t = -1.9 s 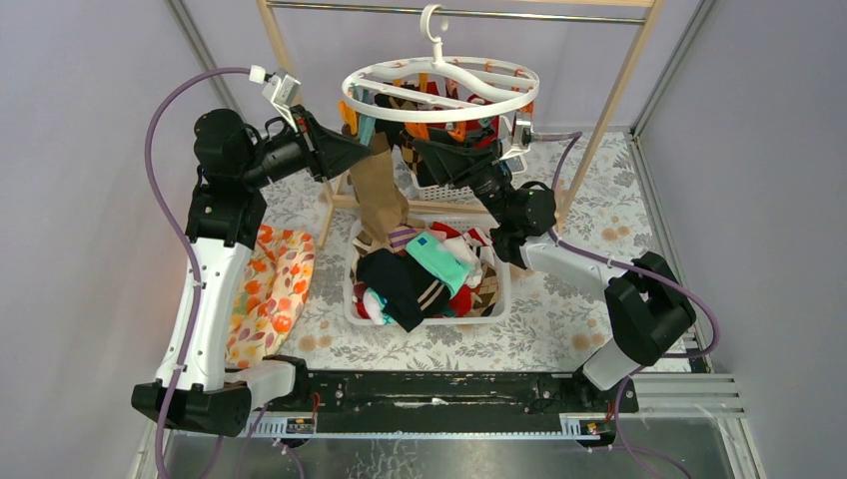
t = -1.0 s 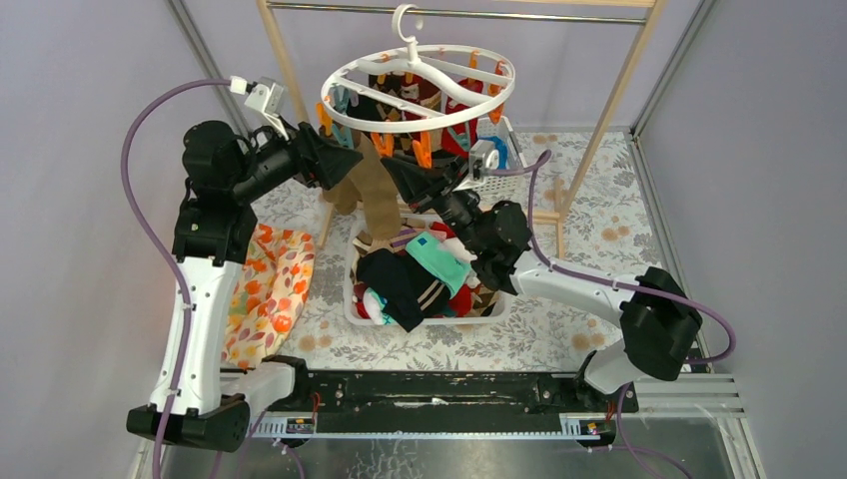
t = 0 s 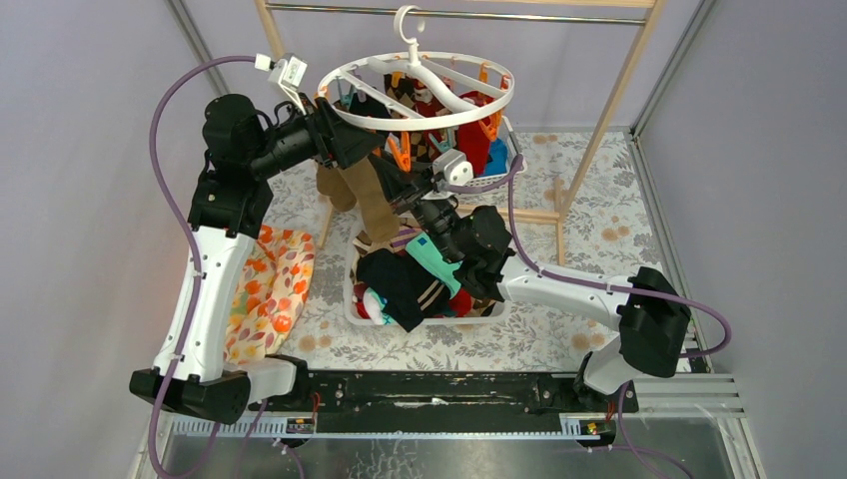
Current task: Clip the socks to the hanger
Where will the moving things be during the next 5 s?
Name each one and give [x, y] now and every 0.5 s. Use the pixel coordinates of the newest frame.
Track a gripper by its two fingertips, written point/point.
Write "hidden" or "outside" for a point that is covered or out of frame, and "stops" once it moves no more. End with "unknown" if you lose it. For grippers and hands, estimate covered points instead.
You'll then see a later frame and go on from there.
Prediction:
mint green sock: [442, 263] [442, 263] [442, 263] [442, 263] [441, 263] [443, 258] [453, 248] [463, 233] [475, 247] [490, 244] [467, 258]
black sock with white stripes: [402, 286] [402, 286] [402, 286] [402, 286] [402, 286] [401, 286] [397, 283] [410, 287] [417, 288] stops
robot's left gripper: [369, 131]/[384, 136] [375, 127]/[375, 127] [368, 124]/[368, 124] stops
robot's right gripper: [372, 154]/[375, 152] [357, 170]/[388, 151] [433, 238]/[468, 221] [422, 271]/[448, 258] [427, 267]/[434, 264] [439, 250]/[439, 250] [452, 232]/[452, 232] [472, 199]/[472, 199] [465, 223]/[465, 223] [513, 200]/[513, 200] [442, 252]/[442, 252]

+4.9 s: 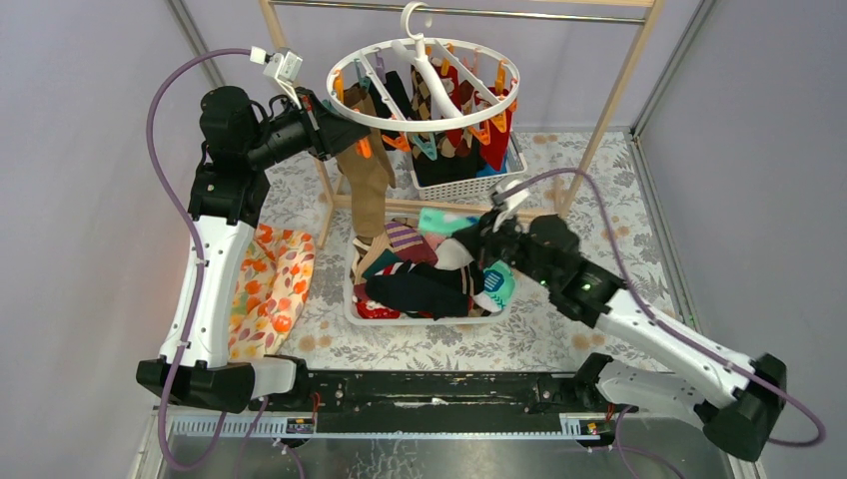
mint green sock: [471, 254] [443, 279] [449, 273] [455, 268] [455, 258] [444, 240] [420, 221] [409, 214] [400, 212] [396, 215] [400, 221]
robot's right gripper: [454, 234]/[454, 234] [418, 299]/[436, 278] [406, 314]/[418, 275] [410, 292]/[414, 272] [412, 269]/[412, 269] [423, 213]/[423, 213] [390, 196]/[390, 196] [382, 182]/[382, 182] [375, 171]/[375, 171] [380, 180]/[380, 180] [370, 184]/[370, 184]

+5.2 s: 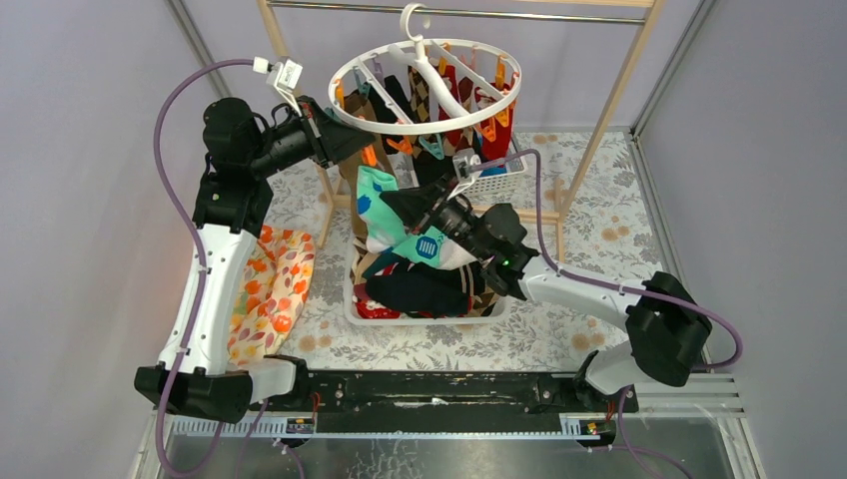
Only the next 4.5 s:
robot's left gripper: [374, 134]/[374, 134] [385, 143]/[385, 143] [386, 144]/[386, 144] [385, 145]/[385, 145] [377, 144]/[389, 154] [360, 166]/[380, 182] [322, 179]/[350, 191] [279, 212]/[310, 210] [304, 233]/[331, 232] [319, 234]/[350, 239]
robot's right gripper: [382, 193]/[382, 193] [377, 194]/[377, 194] [379, 184]/[379, 184] [383, 171]/[383, 171] [384, 167]/[384, 167] [396, 174]/[394, 164] [429, 229]/[446, 231] [517, 215]/[552, 224] [585, 247]/[619, 267] [574, 238]/[609, 252]

